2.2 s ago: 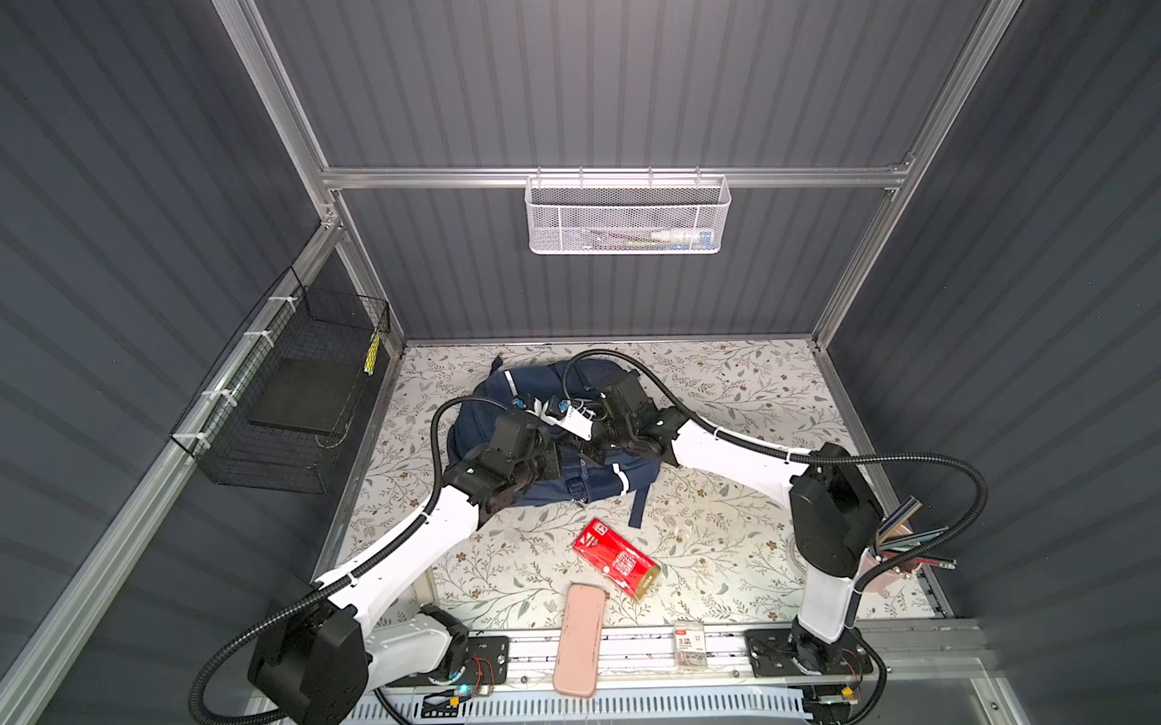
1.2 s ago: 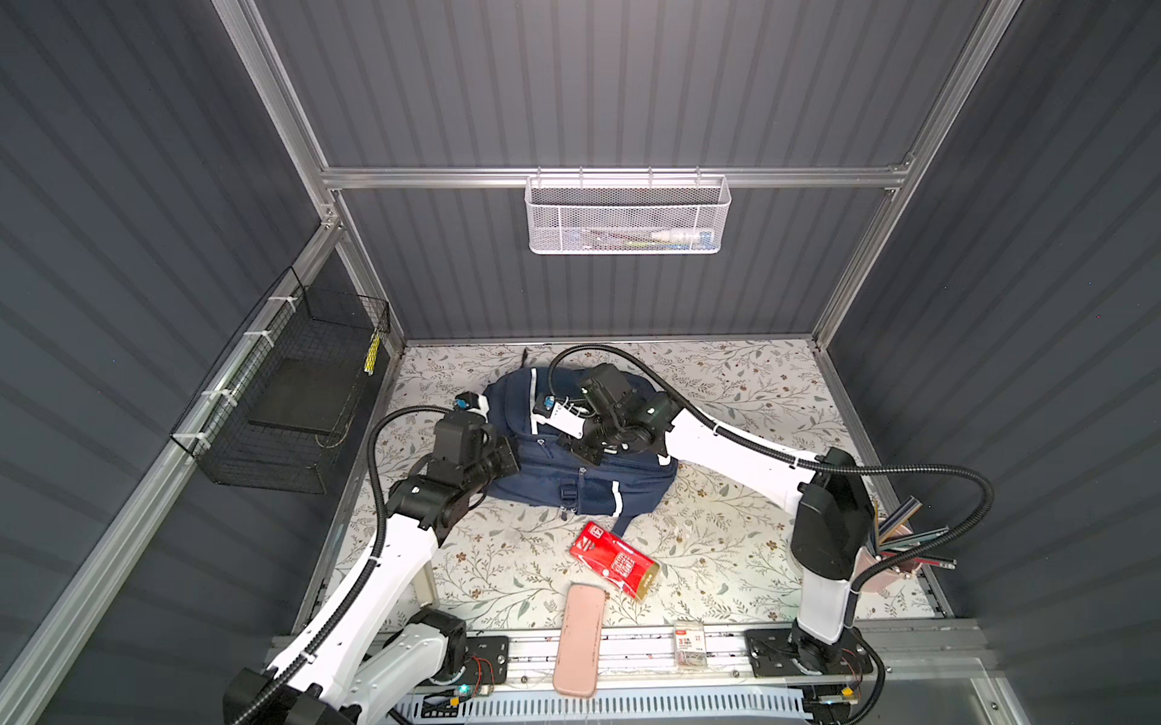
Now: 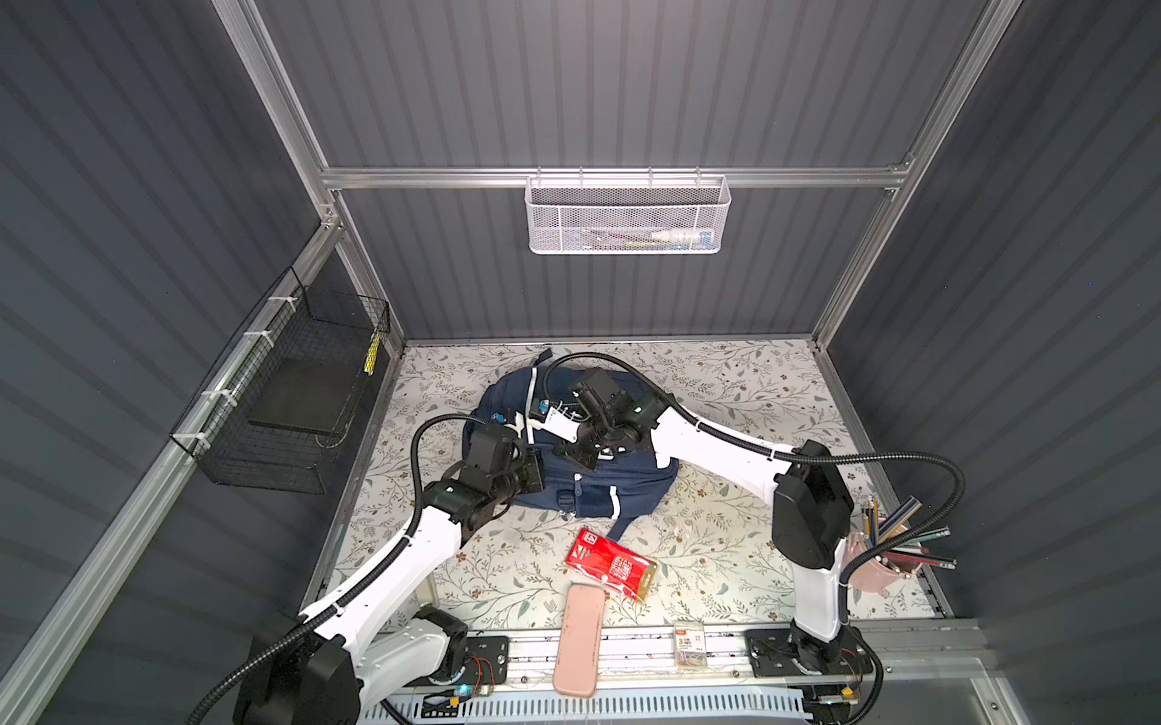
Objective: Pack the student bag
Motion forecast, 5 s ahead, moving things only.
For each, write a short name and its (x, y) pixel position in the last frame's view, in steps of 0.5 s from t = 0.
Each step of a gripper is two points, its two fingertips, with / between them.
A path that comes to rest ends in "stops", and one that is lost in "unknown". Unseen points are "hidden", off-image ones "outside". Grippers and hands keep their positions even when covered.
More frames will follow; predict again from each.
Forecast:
navy blue backpack: (575, 442) (583, 439) (586, 429) (586, 426) (582, 432) (585, 436) (598, 436) (600, 437) (605, 435) stops
robot's left gripper: (538, 463)/(539, 463) (519, 449)/(520, 449) (567, 464)/(568, 464) (567, 469)/(568, 469) (536, 452)/(537, 452) (542, 443)/(542, 443) (581, 462)/(582, 462) (577, 464)/(578, 464) (539, 430)/(539, 430) (542, 431)/(550, 429) (580, 450)/(597, 447)
robot's right gripper: (555, 451)/(555, 451) (573, 446)/(574, 446) (613, 434)/(622, 418) (579, 457)/(585, 433) (583, 451)/(584, 449) (620, 429)/(621, 425) (607, 451)/(615, 423) (594, 444)/(594, 444) (611, 442)/(611, 442) (616, 436)/(616, 435) (614, 431)/(614, 430)

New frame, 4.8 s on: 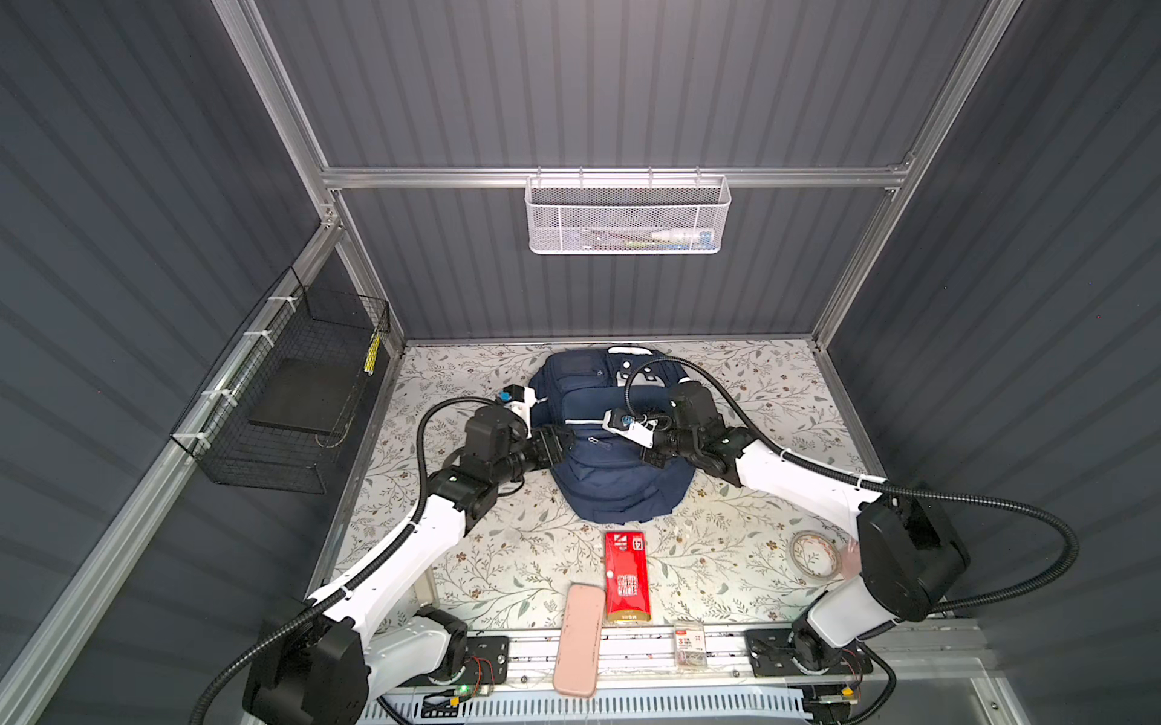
robot's left gripper: (559, 439)/(576, 435) (581, 448)/(600, 444) (591, 446)/(597, 445) (584, 435)/(607, 431) (576, 432)/(585, 432) (571, 431)/(603, 430) (572, 430)/(594, 431) (577, 436)/(581, 436) (576, 439)/(578, 440) (566, 438)/(567, 438) (561, 433)/(562, 433)
robot's right gripper: (615, 436)/(615, 435) (608, 432)/(608, 431) (607, 432)/(607, 431) (599, 415)/(599, 414) (599, 424)/(599, 423) (601, 418)/(601, 417) (599, 425)/(600, 425) (602, 431)/(602, 430) (603, 434)/(603, 434) (612, 441)/(612, 440) (617, 434)/(617, 433)

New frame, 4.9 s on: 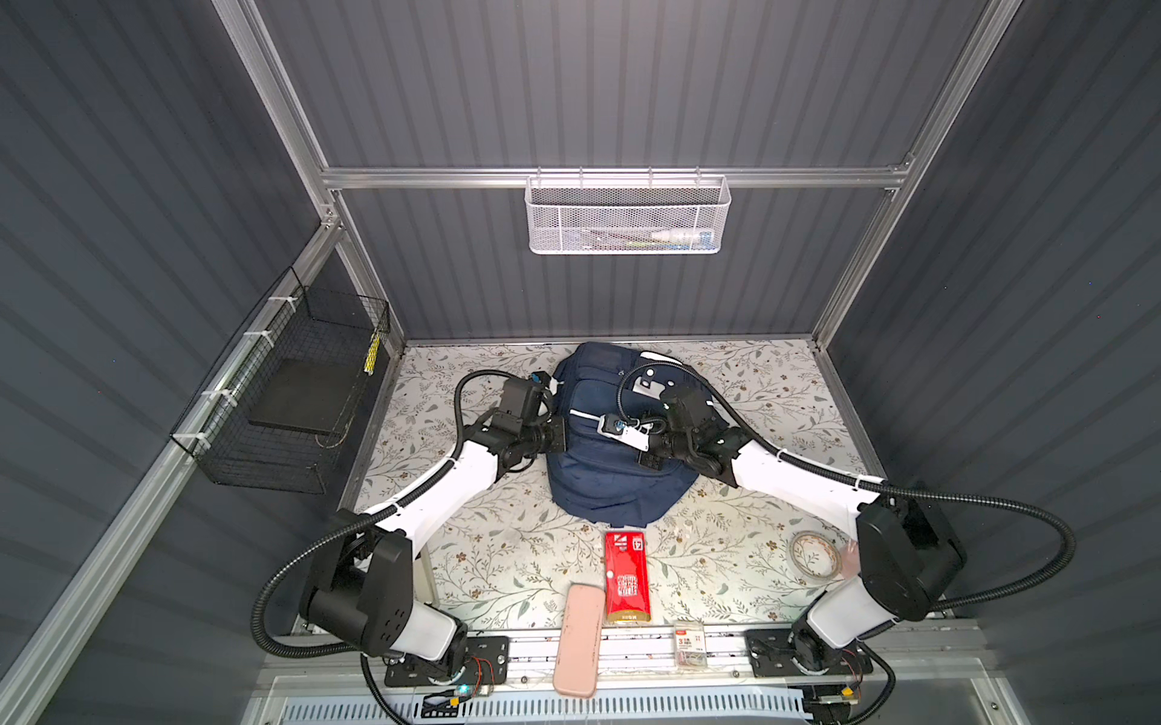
navy blue backpack: (626, 433) (600, 431) stops
flat red box: (626, 576) (626, 576) (626, 576) (626, 576) (626, 576) (626, 576) (626, 576) (626, 575) (628, 575) (640, 571) (688, 535)
robot's left gripper: (563, 431)/(564, 431) (565, 454)/(566, 454) (554, 455)/(555, 455) (550, 436)/(551, 436) (501, 426)/(531, 419) (568, 505)/(592, 506) (589, 546)/(611, 549) (593, 561)/(609, 562) (610, 556)/(622, 556) (608, 555)/(620, 554) (627, 475)/(662, 488)
robot's right gripper: (617, 437)/(617, 436) (613, 435)/(616, 421) (587, 448)/(587, 448) (593, 441)/(593, 440) (593, 448)/(598, 426) (631, 475)/(661, 461) (647, 553)/(677, 556) (633, 557)/(658, 566) (623, 556)/(639, 562) (638, 559)/(640, 560) (687, 522)/(688, 522)

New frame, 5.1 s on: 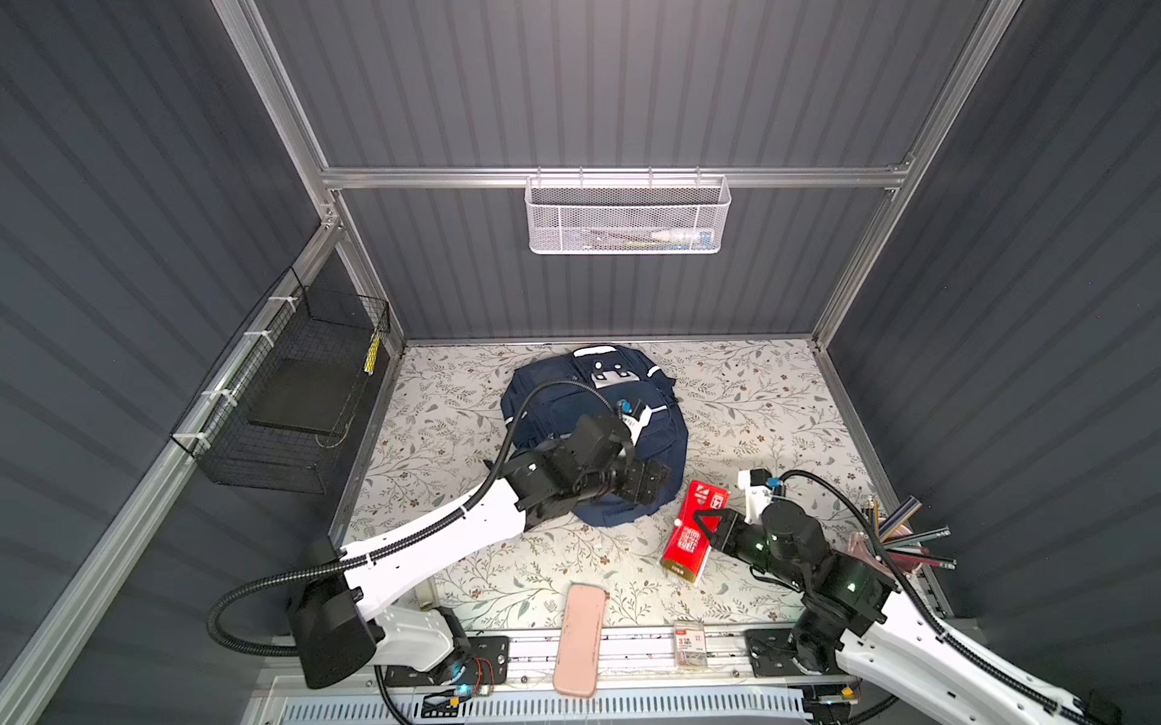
navy blue backpack: (595, 431) (595, 431) (603, 436) (613, 442) (618, 442) stops
flat red box: (695, 529) (709, 478) (686, 453) (659, 419) (643, 419) hidden hidden hidden hidden hidden hidden
robot's left gripper: (629, 455)/(666, 472) (603, 423)/(631, 449) (627, 411)/(628, 411) (645, 400)/(646, 401) (654, 395)/(657, 396) (660, 396)/(666, 397) (625, 387)/(669, 392) (563, 433)/(590, 420) (578, 428)/(597, 417) (592, 429)/(599, 425) (592, 433)/(598, 430)
robot's right gripper: (696, 513)/(697, 514) (711, 466)/(712, 467) (688, 454)/(689, 455) (660, 404)/(661, 405) (639, 395)/(641, 398) (662, 398)/(675, 412) (683, 432)/(707, 445) (610, 475)/(637, 474) (584, 466)/(602, 466) (590, 464)/(600, 464) (593, 459)/(605, 460)

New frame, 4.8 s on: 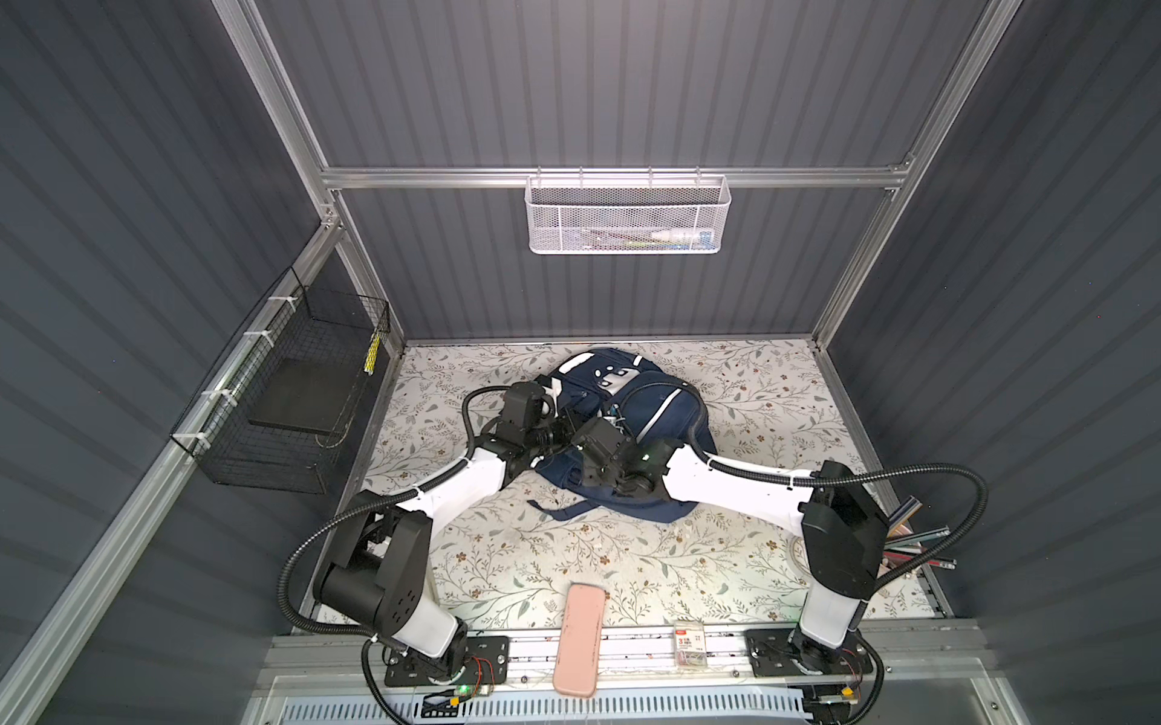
robot's left gripper: (592, 428)/(598, 424) (591, 435)/(597, 431) (586, 447)/(597, 442) (583, 458)/(592, 456) (578, 442)/(589, 440) (601, 454)/(613, 453) (618, 479)/(630, 479) (577, 458)/(589, 457) stops
robot's right gripper: (585, 462)/(606, 461) (611, 462)/(611, 462) (615, 468)/(629, 470) (621, 465)/(634, 467) (629, 469)/(642, 472) (630, 475)/(648, 479) (632, 474)/(654, 479) (617, 460)/(639, 461) (622, 466)/(630, 465) (614, 469)/(631, 466) (624, 469)/(624, 468)

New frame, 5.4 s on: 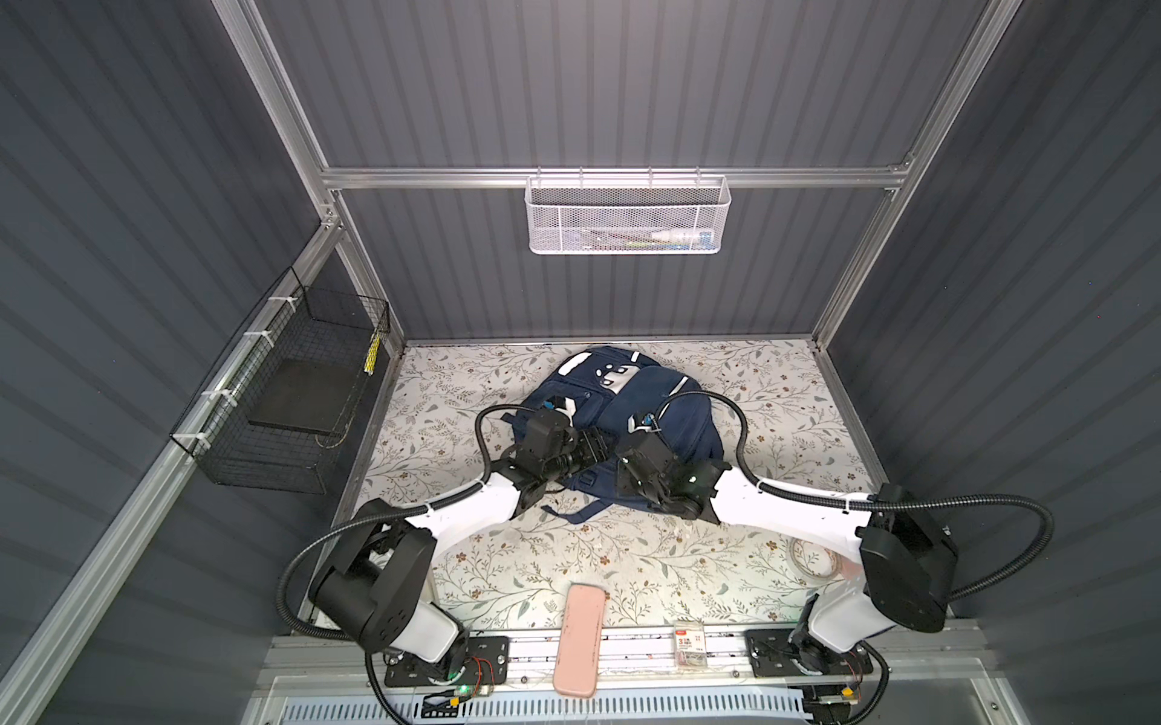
robot's left gripper: (597, 449)/(618, 439) (610, 444)/(610, 444) (609, 444)/(610, 444) (558, 414)/(574, 405) (575, 463)/(597, 452) (583, 453)/(585, 452) (569, 442)/(571, 441) (533, 415)/(557, 402) (604, 451)/(626, 438) (596, 469)/(619, 456) (608, 456)/(617, 452)
robot's right gripper: (622, 467)/(622, 467) (641, 474)/(641, 474) (687, 448)/(687, 448) (648, 467)/(648, 467) (610, 468)/(610, 468) (641, 464)/(641, 464) (682, 442)/(682, 442) (654, 477)/(654, 477) (636, 481)/(636, 480) stops

